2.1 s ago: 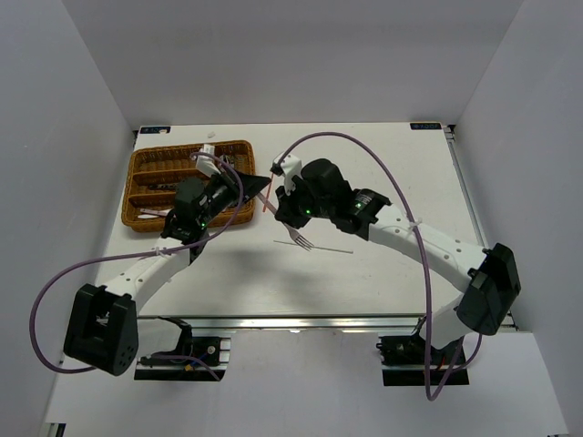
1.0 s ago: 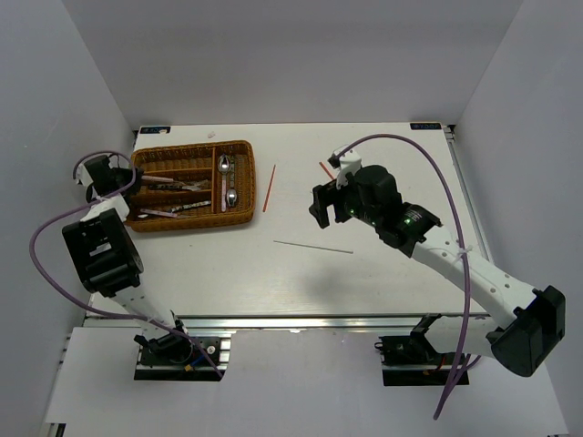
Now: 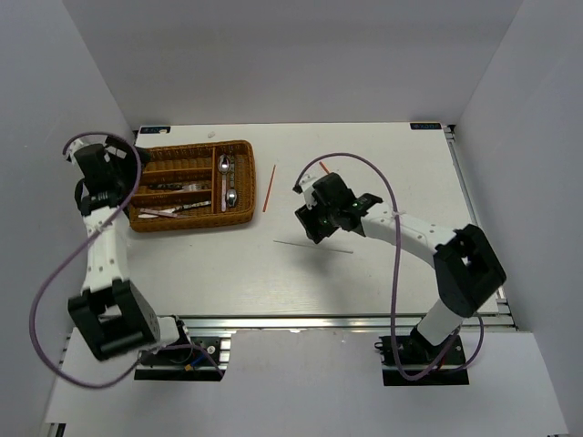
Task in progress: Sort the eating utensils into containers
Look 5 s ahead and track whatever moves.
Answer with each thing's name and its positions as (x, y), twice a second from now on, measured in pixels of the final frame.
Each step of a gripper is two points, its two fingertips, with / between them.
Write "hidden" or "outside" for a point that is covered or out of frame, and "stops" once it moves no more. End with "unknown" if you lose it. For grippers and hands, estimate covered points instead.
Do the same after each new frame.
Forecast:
white chopstick: (313, 247) (313, 247) (319, 239) (307, 228) (276, 218) (246, 206) (196, 173) (176, 158) (178, 169) stops
robot's left gripper: (133, 176)/(147, 152) (158, 211)/(179, 194) (166, 218)/(187, 201) (212, 208)/(227, 201) (259, 218)/(275, 215) (278, 209)/(278, 209) (176, 157)/(176, 157) (173, 153)/(173, 153) (172, 162)/(172, 146) (191, 160)/(208, 142) (202, 207)/(226, 198)
robot's right gripper: (308, 236)/(321, 225) (329, 246)/(333, 240) (331, 243)/(331, 243) (314, 230)/(314, 230) (282, 232)/(282, 232) (275, 234)/(280, 231) (307, 232)/(326, 225) (314, 238)/(334, 230) (318, 237)/(338, 230) (347, 218)/(367, 211) (358, 220)/(359, 220)

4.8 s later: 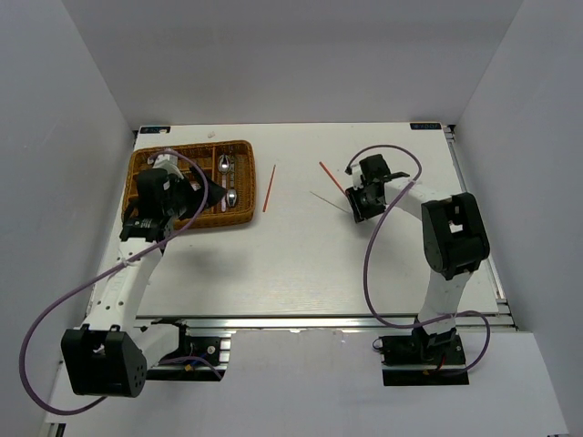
white chopstick: (343, 209) (331, 218) (272, 194) (251, 191) (186, 170) (173, 157) (177, 163) stops
orange chopstick: (336, 182) (336, 182) (336, 182) (336, 182) (336, 182) (336, 182) (336, 182) (336, 182) (337, 181) (337, 191) (318, 221)
robot's left gripper: (202, 201)/(225, 190) (204, 206)/(227, 196) (255, 203)/(269, 198) (272, 197)/(272, 197) (177, 164)/(177, 164) (172, 160)/(172, 151) (174, 165)/(173, 141) (177, 181)/(188, 160) (181, 214)/(201, 200) (196, 213)/(215, 201) (271, 202)/(284, 198)
robot's right gripper: (356, 221)/(365, 217) (343, 229)/(343, 229) (288, 215)/(288, 215) (268, 231)/(282, 222) (307, 221)/(326, 216) (318, 225)/(337, 219) (320, 214)/(342, 210) (337, 195)/(353, 190) (329, 176)/(337, 172) (332, 180)/(332, 180) (315, 201)/(315, 201)

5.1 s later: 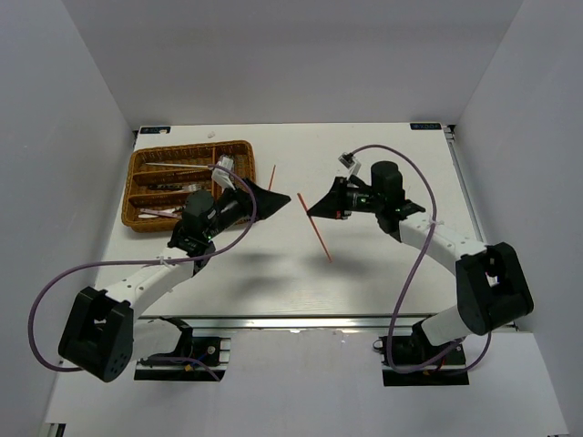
orange chopstick: (314, 228) (293, 232) (232, 192) (176, 164) (175, 159) (182, 161) stops
robot's left gripper: (276, 199)/(288, 197) (282, 196)/(286, 196) (209, 166)/(209, 165) (149, 159)/(149, 158) (149, 160)/(147, 147) (155, 154)/(158, 129) (291, 147)/(316, 149) (273, 193)/(291, 198) (267, 183)/(285, 187) (265, 192)/(280, 194) (273, 203)/(277, 203)
robot's right gripper: (307, 211)/(307, 211) (282, 213)/(282, 213) (301, 202)/(314, 201) (313, 214)/(328, 213) (313, 220)/(328, 220) (304, 202)/(325, 203) (349, 206)/(373, 213) (351, 227)/(375, 229) (347, 231)/(369, 231) (345, 232)/(367, 233) (343, 234)/(365, 234)

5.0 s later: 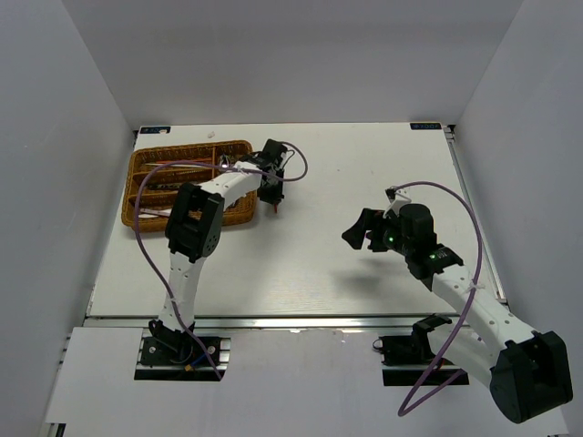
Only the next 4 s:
orange chopstick: (275, 188) (282, 185) (272, 145) (207, 141) (168, 145) (184, 154) (184, 159) stops
robot's left gripper: (274, 203)/(277, 204) (286, 210)/(286, 210) (280, 164)/(280, 164) (181, 146)/(181, 146) (180, 141)/(180, 141) (197, 153)/(197, 153) (196, 161)/(194, 149) (193, 134)/(211, 110) (109, 214)/(143, 194)
robot's right gripper: (343, 234)/(365, 234) (343, 235)/(365, 234) (343, 235)/(365, 234) (343, 235)/(364, 234) (341, 237)/(362, 236) (339, 236)/(360, 235) (339, 236)/(361, 235) (356, 213)/(381, 211) (407, 204)/(441, 202)

